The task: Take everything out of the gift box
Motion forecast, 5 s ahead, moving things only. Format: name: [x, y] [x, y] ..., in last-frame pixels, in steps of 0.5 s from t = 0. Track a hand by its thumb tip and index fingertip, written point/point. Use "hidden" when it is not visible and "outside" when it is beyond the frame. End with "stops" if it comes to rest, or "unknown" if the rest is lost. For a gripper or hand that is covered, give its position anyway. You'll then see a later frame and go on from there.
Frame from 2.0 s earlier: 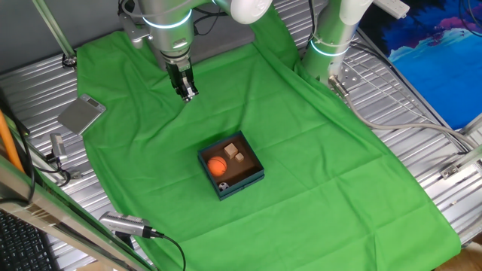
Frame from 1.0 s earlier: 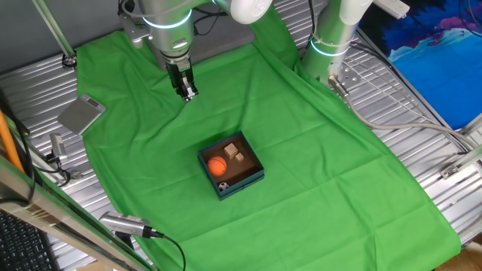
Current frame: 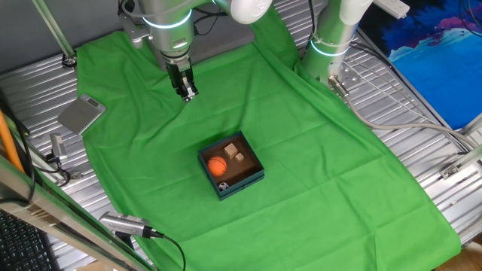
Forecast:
orange toy basketball: [217, 166] [217, 166] [217, 166] [229, 169] [240, 172] [244, 172] [245, 172] hidden hidden hidden hidden
small toy soccer ball: [223, 187] [223, 187] [223, 187] [223, 187] [223, 187] [223, 180] [223, 170] [226, 167] [232, 165] [233, 165] [229, 168]
human hand on the left: outside [131, 210]/[147, 198] [191, 175]/[210, 158] [199, 179]/[215, 167] [208, 183]/[219, 176] [214, 181]/[220, 173] [220, 177]/[221, 165] [207, 182]/[209, 170] [183, 192]/[188, 180] outside outside
human hand on the right: outside outside outside outside [234, 182]/[241, 172] [236, 182]/[243, 171] [240, 181]/[246, 169] [239, 177]/[243, 165] [236, 170]/[237, 159] [232, 170]/[233, 159] [228, 174]/[230, 163]

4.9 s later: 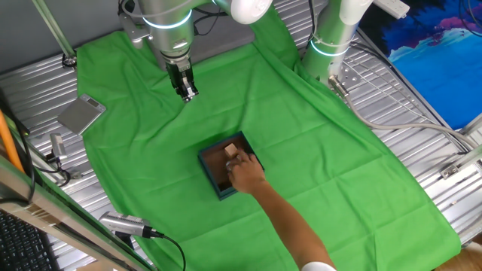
small toy soccer ball: [230, 166] [222, 179] [222, 184] [224, 187] stops
human hand on the right: [229, 174]/[230, 163] [226, 175]/[229, 163] [228, 168]/[230, 157] [233, 157]/[233, 147] [227, 163]/[230, 154] [227, 167]/[229, 157] [229, 170]/[225, 160] [227, 173]/[231, 161] [232, 171]/[229, 169] [229, 200]/[224, 196] [225, 236]/[220, 229]

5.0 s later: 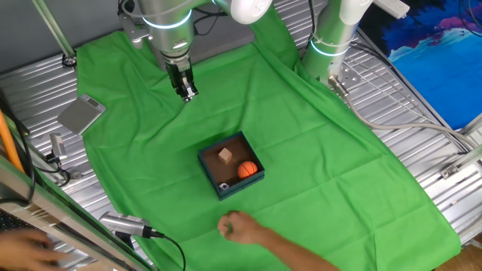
medium wooden cube: [225, 156] [227, 155] [236, 153] [236, 153] [236, 153] hidden hidden [237, 150] stops
large wooden block: [96, 268] [97, 258] [102, 207] [112, 202] [185, 154] [209, 156] [221, 157] stops
human hand on the left: [59, 269]/[69, 257] [94, 263]/[108, 257] [91, 226]/[101, 215] [93, 220]/[101, 198] [128, 208]/[125, 192] outside outside outside outside outside outside
human hand on the right: [225, 236]/[220, 229] [210, 189]/[209, 171] [201, 176]/[196, 156] [114, 203]/[116, 182] [189, 165]/[197, 143] [204, 163]/[214, 141] [221, 159]/[227, 140] [236, 161]/[237, 144] [237, 171]/[240, 155] [234, 174]/[236, 161] [231, 178]/[232, 167]

